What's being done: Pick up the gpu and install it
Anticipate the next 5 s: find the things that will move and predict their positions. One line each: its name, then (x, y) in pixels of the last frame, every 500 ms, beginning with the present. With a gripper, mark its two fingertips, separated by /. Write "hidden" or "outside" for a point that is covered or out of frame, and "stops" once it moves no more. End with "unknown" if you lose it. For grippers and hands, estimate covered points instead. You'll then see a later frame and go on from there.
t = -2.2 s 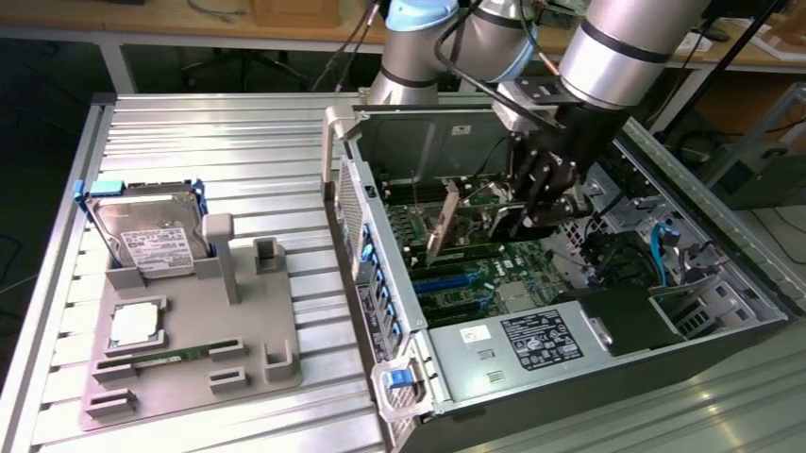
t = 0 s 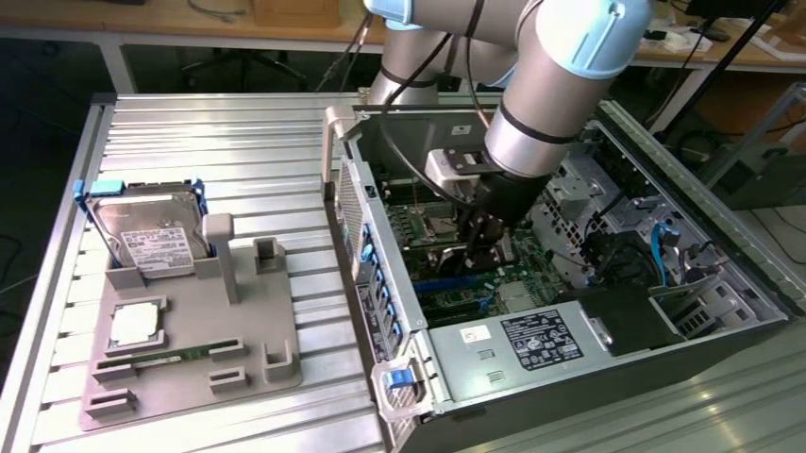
graphics card: (469, 260) (465, 263) (462, 265) (460, 266) (459, 266) (457, 267) (456, 268) stops
gripper: (457, 256)/(462, 268) (455, 258)/(460, 270) (453, 261)/(457, 272) (448, 262)/(452, 274) (447, 262)/(452, 274) (448, 262)/(453, 274) (447, 265)/(452, 276) (446, 267)/(451, 278) (444, 270)/(448, 282) stops

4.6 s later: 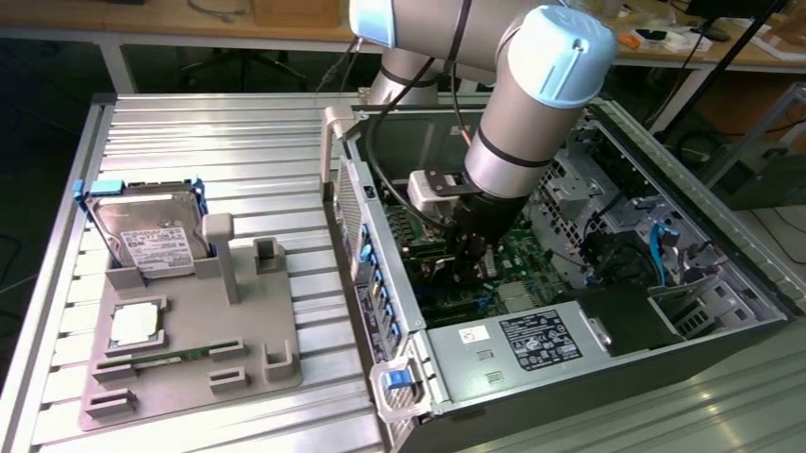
gripper: (443, 271)/(447, 283) (441, 267)/(449, 286) (444, 253)/(455, 281) (450, 245)/(459, 269) (456, 242)/(461, 253) (460, 244)/(460, 245) (460, 244)/(460, 244) (460, 244)/(460, 244) (460, 244)/(460, 244) (454, 246)/(455, 246) (450, 250)/(450, 250)

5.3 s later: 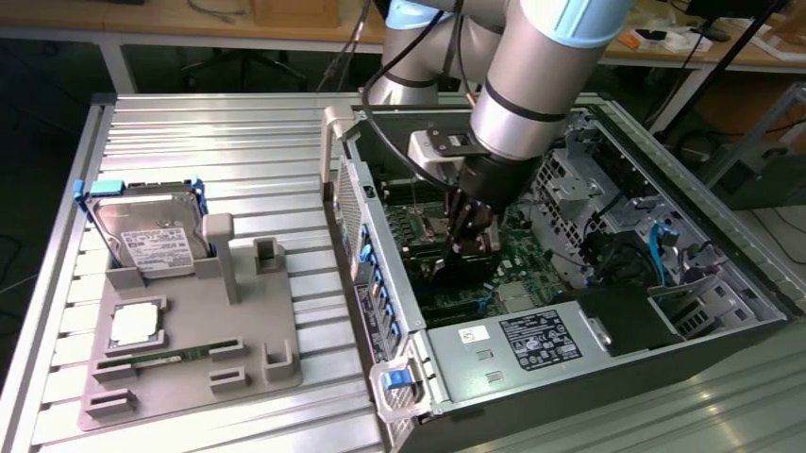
gripper: (450, 253)/(450, 253) (449, 257)/(450, 257) (449, 256)/(450, 257) (447, 249)/(447, 249) (431, 250)/(431, 250) (413, 251)/(414, 251) (405, 250)/(405, 250) (403, 248)/(403, 249) (397, 248)/(397, 248) stops

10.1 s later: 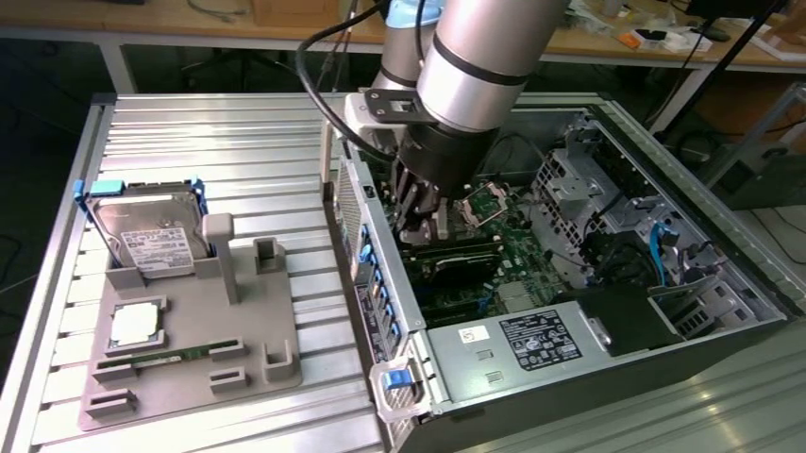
gripper: (398, 244)/(398, 244) (399, 245)/(399, 245) (397, 248)/(397, 248) (394, 252)/(394, 252) (403, 252)/(404, 252) (423, 249)/(423, 250) (440, 248)/(440, 249) (457, 249)/(457, 249) stops

